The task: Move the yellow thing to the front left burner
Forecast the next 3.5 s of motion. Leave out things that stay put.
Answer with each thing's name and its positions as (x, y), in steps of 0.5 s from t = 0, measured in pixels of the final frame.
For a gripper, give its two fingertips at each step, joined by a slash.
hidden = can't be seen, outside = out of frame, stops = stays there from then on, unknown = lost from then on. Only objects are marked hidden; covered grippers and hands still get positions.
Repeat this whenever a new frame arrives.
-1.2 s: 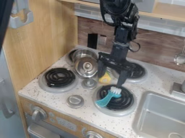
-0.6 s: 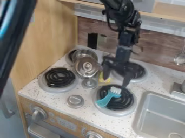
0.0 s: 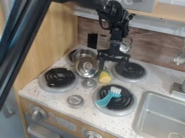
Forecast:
yellow toy corn: (105, 77) (104, 77) (104, 77) (103, 77) (83, 64) (74, 68) (66, 71) (59, 75)
black robot gripper: (101, 71)/(119, 74) (94, 75)/(112, 77) (94, 78)/(112, 80) (96, 80)/(110, 81) (76, 64)/(90, 66) (66, 69)/(82, 71) (57, 74)/(73, 76) (49, 78)/(66, 81)

